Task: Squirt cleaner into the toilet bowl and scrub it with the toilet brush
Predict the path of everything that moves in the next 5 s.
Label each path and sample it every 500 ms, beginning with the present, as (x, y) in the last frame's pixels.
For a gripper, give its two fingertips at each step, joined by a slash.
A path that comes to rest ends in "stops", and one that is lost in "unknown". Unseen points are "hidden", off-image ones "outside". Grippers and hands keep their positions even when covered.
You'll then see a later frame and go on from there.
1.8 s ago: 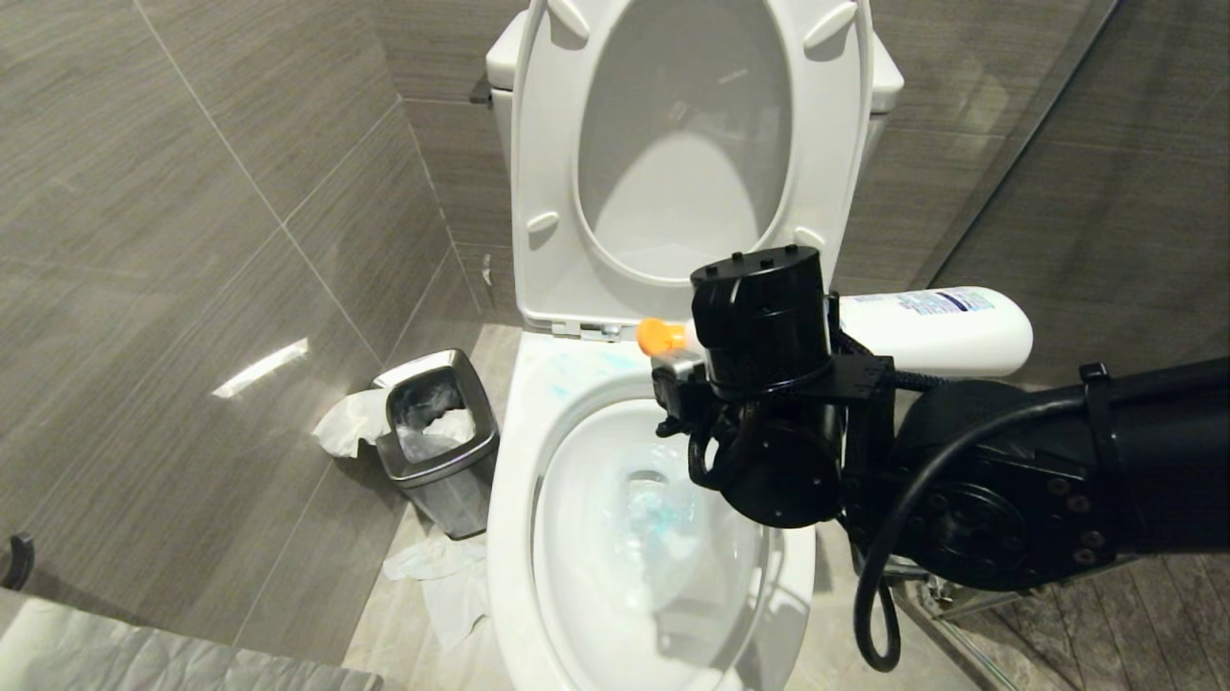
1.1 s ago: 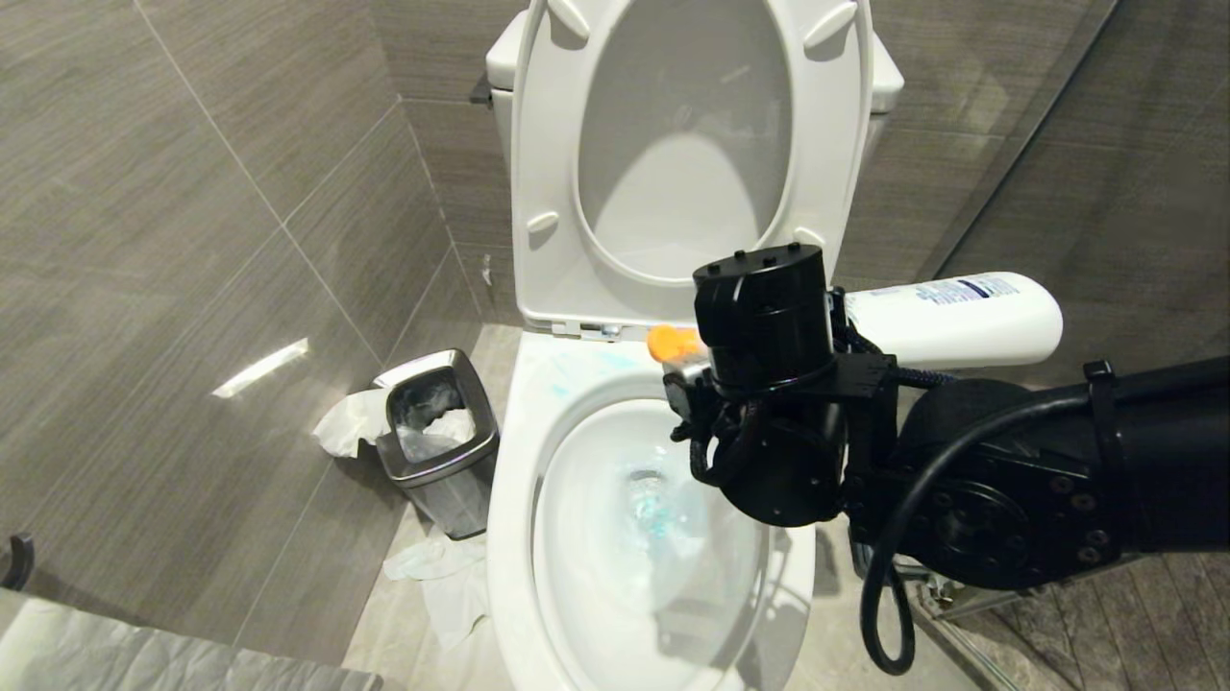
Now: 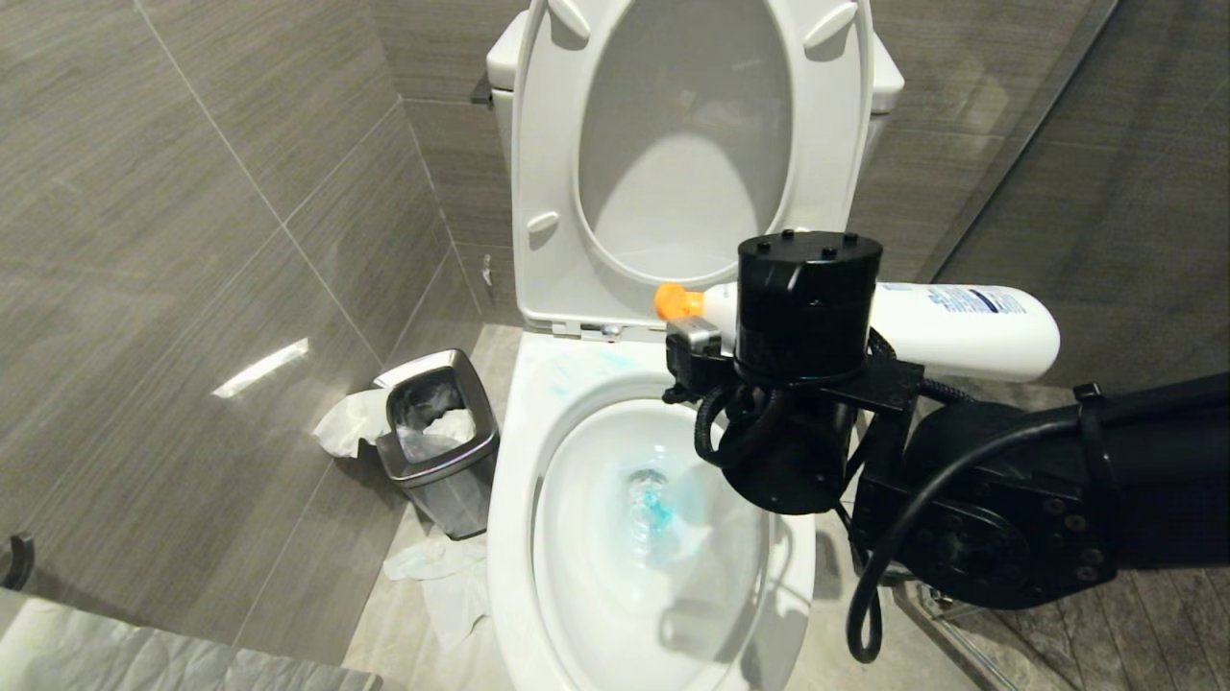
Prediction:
white cleaner bottle with orange cap: (876, 324) (887, 314) (913, 263) (1031, 218) (1149, 174) (1208, 147) (1146, 156) (1085, 166) (1023, 200) (982, 248) (953, 290)
robot's right gripper: (832, 336)/(841, 281) (837, 314)/(873, 267) (859, 252)/(912, 208) (941, 144)/(1020, 97) (1091, 70)/(1192, 24) (1177, 52)/outside (1070, 113)/(1140, 87) (1054, 150)/(1112, 151) (987, 191)/(1036, 192) (966, 236)/(1010, 235) (935, 271)/(975, 268)

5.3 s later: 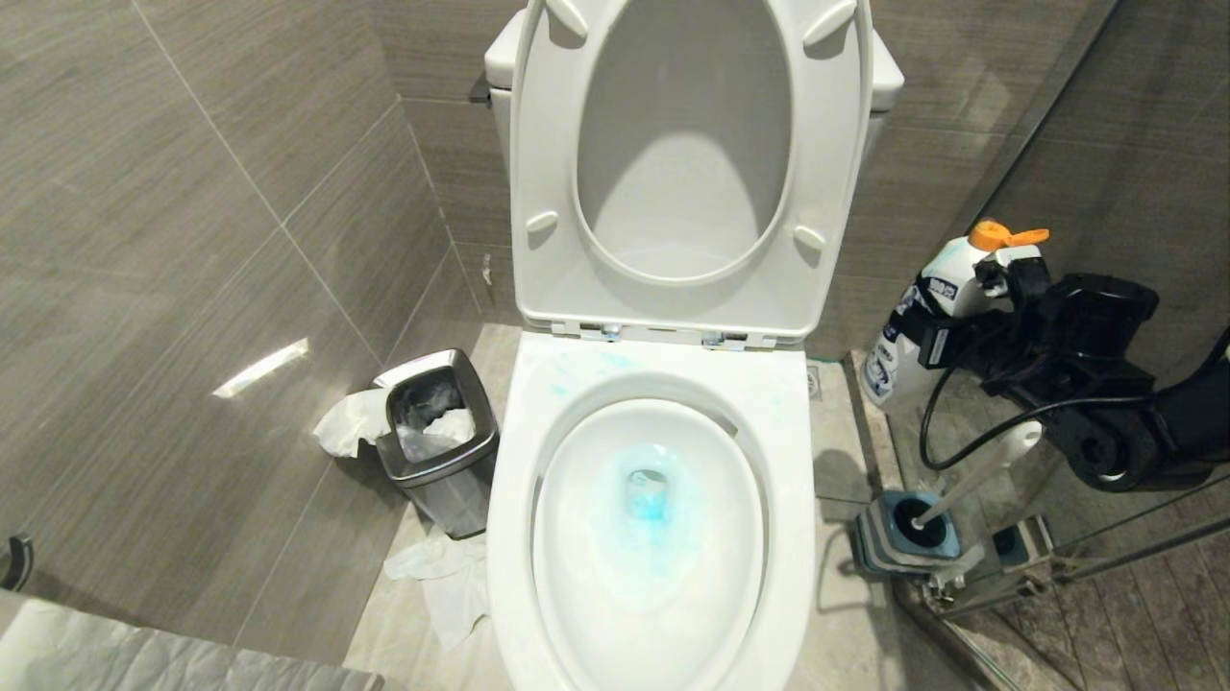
white cleaner bottle with orange cap: (930, 315) (894, 342) (865, 349) (863, 325) (873, 293) (881, 283) hidden hidden hidden hidden hidden
toilet brush with white handle and dark bristles: (957, 491) (957, 491) (964, 486) (982, 471) (1006, 456) (1037, 444) (1070, 431) (1088, 424) stops
robot's right gripper: (912, 307)/(950, 304) (873, 334)/(908, 330) (844, 340)/(876, 336) (840, 326)/(871, 323) (846, 289)/(879, 286) (843, 282)/(876, 278) (839, 273)/(872, 269) (835, 257)/(868, 252) (836, 255)/(870, 250) (835, 258)/(868, 253) (822, 263)/(875, 255)

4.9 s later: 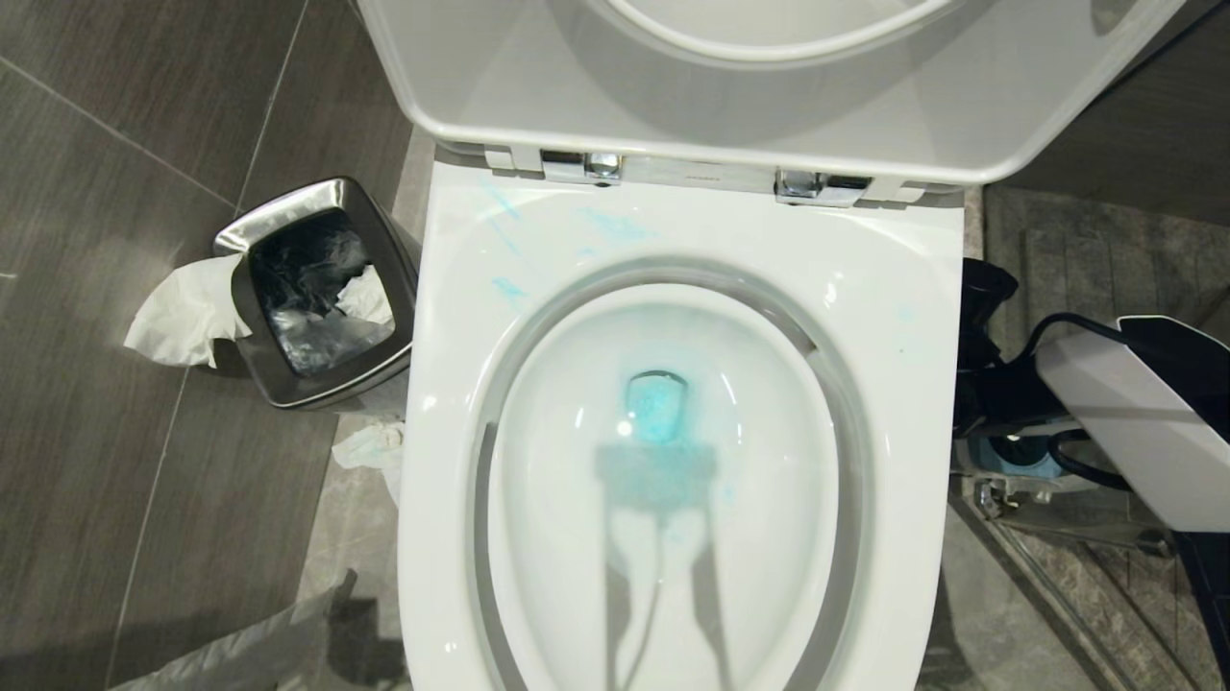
robot's right gripper: (825, 261)/(874, 254) (816, 280)/(875, 271) (808, 299)/(871, 289) (816, 350)/(882, 339) (866, 353)/(905, 346) (940, 364)/(941, 363) (1033, 347)/(1035, 346) (1132, 406)/(1134, 406) (1209, 546)/(1211, 546) outside (1221, 680)/(1224, 680)

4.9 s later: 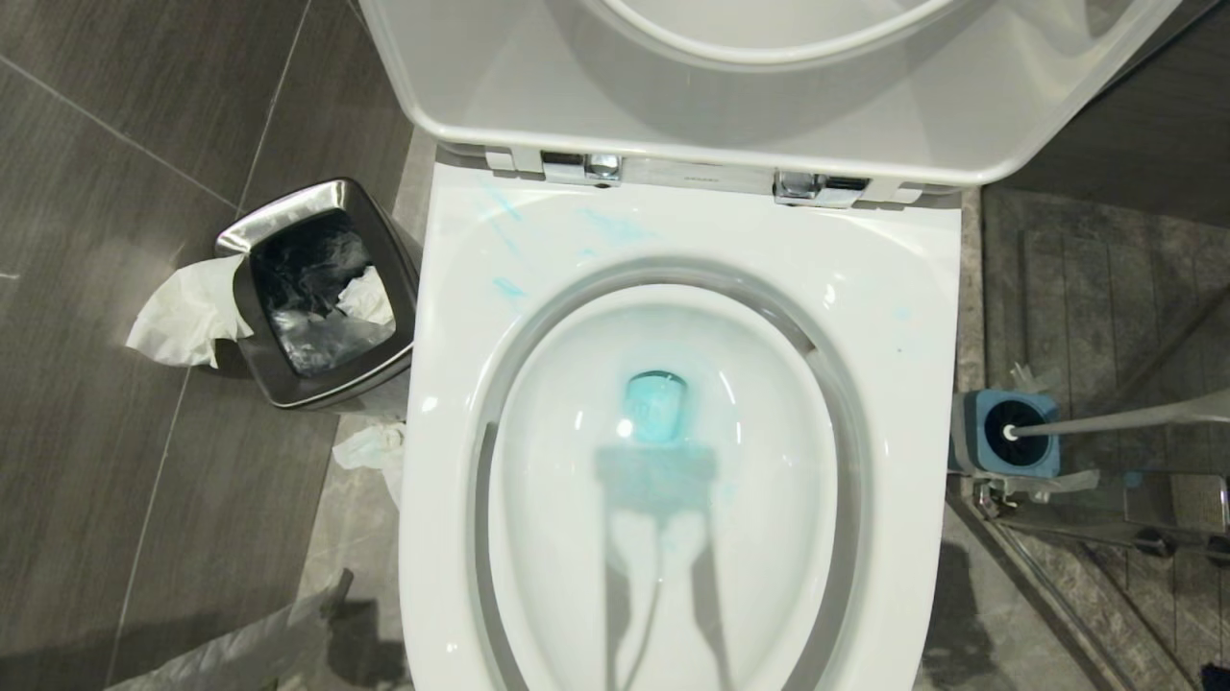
robot's right gripper: (1216, 680)/(1219, 679) outside outside outside outside outside outside (1156, 603)/(1159, 603) (1130, 458)/(1132, 457) (1111, 421)/(1112, 420) (1137, 434)/(1139, 433)

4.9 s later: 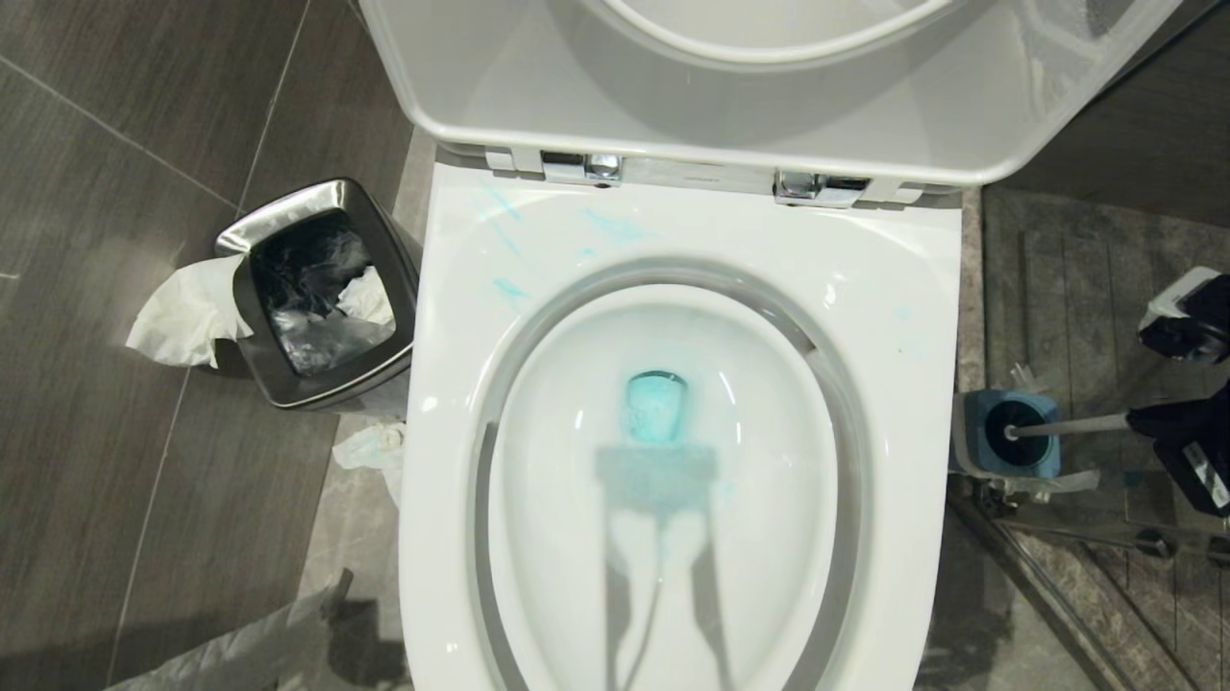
robot's right gripper: (1139, 424)/(1141, 423) (1116, 499)/(1169, 485) (1168, 510)/outside (1156, 511)/outside (1135, 491)/outside (1133, 474)/outside (1122, 469)/outside (1102, 433)/(1228, 446) (1086, 409)/(1209, 418) (1093, 389)/(1202, 396) (1120, 369)/(1144, 370)

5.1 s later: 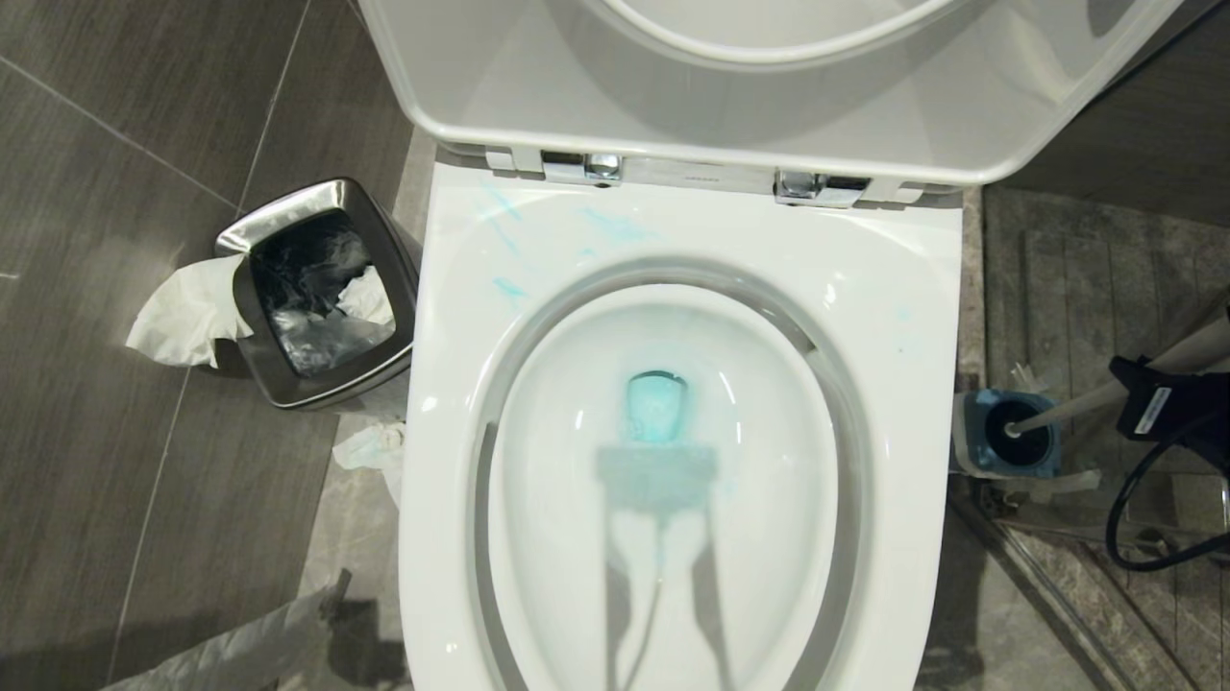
toilet brush with white handle and dark bristles: (1092, 401) (1093, 401) (1114, 383) (1123, 350) (1129, 325) (1142, 321) (1154, 316) (1166, 297) (1153, 292) (1155, 299) (1161, 305)
robot's right gripper: (1120, 369)/(1139, 369) (1114, 369)/(1132, 369) (1150, 331)/(1170, 331) (1200, 291)/(1221, 291) outside outside outside outside outside outside outside

